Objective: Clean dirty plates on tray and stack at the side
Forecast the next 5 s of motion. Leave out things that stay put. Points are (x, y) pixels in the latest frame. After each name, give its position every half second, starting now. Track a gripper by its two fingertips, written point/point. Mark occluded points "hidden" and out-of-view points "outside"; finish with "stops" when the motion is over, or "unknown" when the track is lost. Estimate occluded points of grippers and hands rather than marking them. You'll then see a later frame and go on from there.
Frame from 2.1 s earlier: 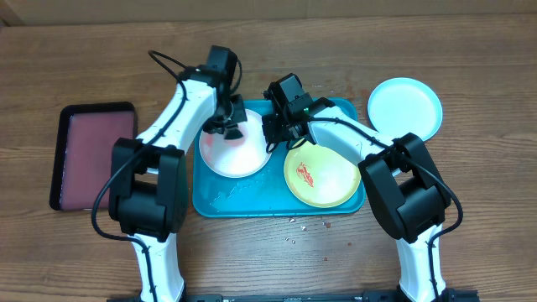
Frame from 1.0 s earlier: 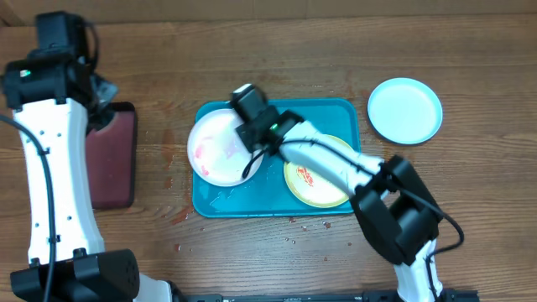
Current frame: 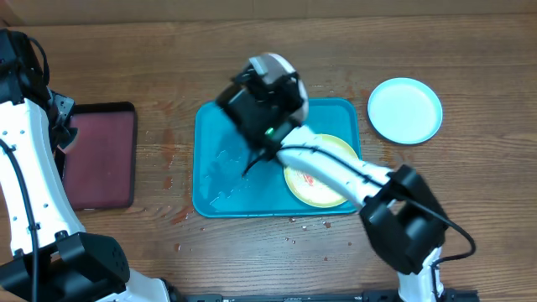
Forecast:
white plate: (277, 91) (360, 76) (402, 100) (405, 109) stops
yellow plate: (322, 170) (322, 170) (322, 170) (322, 170) (322, 171) (302, 170) (266, 168) (253, 165) (254, 148) (261, 138) (260, 137)
green and pink sponge: (66, 138) (66, 138) (67, 137) (67, 137) (67, 136) (75, 130) (112, 121) (176, 122) (234, 139) (256, 144) (241, 136)
robot's left gripper: (52, 135)/(52, 135) (53, 135)/(53, 134) (55, 132)/(55, 132) (55, 132)/(55, 132) (55, 132)/(55, 132) (56, 131)/(56, 131) (112, 107)/(112, 107) (174, 109)/(174, 109) (239, 128)/(240, 128) (264, 138)/(264, 138) (224, 129)/(225, 129)
robot's right gripper: (300, 80)/(300, 80) (400, 75)/(400, 75) (448, 106)/(456, 112) (356, 118)/(378, 118) (337, 151)/(358, 141) (336, 154)/(342, 152) (283, 156)/(296, 153) (289, 161)/(290, 161) (286, 144)/(286, 144) (296, 137)/(296, 137) (294, 137)/(294, 137)

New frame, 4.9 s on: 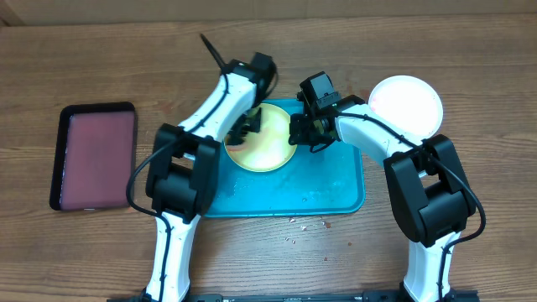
yellow plate: (261, 138) (258, 137) (255, 140) (258, 141) (259, 143) (256, 146) (256, 148) (262, 136) (257, 90) (277, 80) (345, 77)
green and pink sponge: (238, 138) (253, 124) (233, 137) (178, 123) (133, 120) (112, 135) (108, 152) (104, 153) stops
robot's left gripper: (234, 133)/(234, 133) (254, 116)/(254, 116) (238, 135)/(238, 135) (170, 112)/(171, 112) (86, 125)/(86, 125) (98, 131)/(98, 130) (100, 154)/(106, 147) (82, 126)/(100, 104) (79, 129)/(106, 97) stops
robot's right gripper: (296, 137)/(296, 137) (294, 138)/(294, 138) (295, 139)/(295, 139) (295, 140)/(295, 140) (289, 137)/(289, 137) (290, 139)/(290, 139) (291, 142)/(291, 142) (298, 118)/(298, 118) (275, 75)/(275, 75) (293, 95)/(293, 95) (437, 87)/(437, 87)

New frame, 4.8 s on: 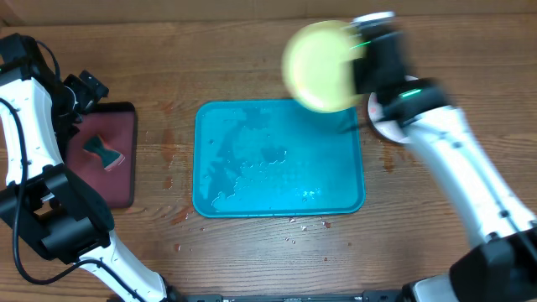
yellow plate: (325, 66) (375, 93) (405, 109) stops
robot's left gripper: (80, 129)/(106, 97) (80, 129)/(106, 97) (80, 129)/(106, 97) (80, 129)/(106, 97) (80, 129)/(106, 97) (80, 129)/(106, 97) (80, 129)/(106, 97) (80, 129)/(106, 97) (80, 129)/(106, 97) (85, 140)/(112, 108) (136, 167)/(180, 159)
robot's right gripper: (374, 62)/(374, 62) (440, 110)/(452, 117) (409, 117)/(441, 127) (400, 200)/(443, 195) (376, 201)/(416, 173) (368, 191)/(410, 164) (386, 170)/(430, 160) (395, 168)/(438, 168) stops

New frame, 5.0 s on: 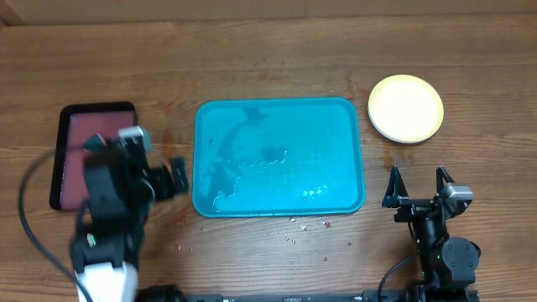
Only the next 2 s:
robot's left gripper: (136, 167)/(180, 159) (153, 167)/(198, 170) (150, 177)/(194, 177) stops

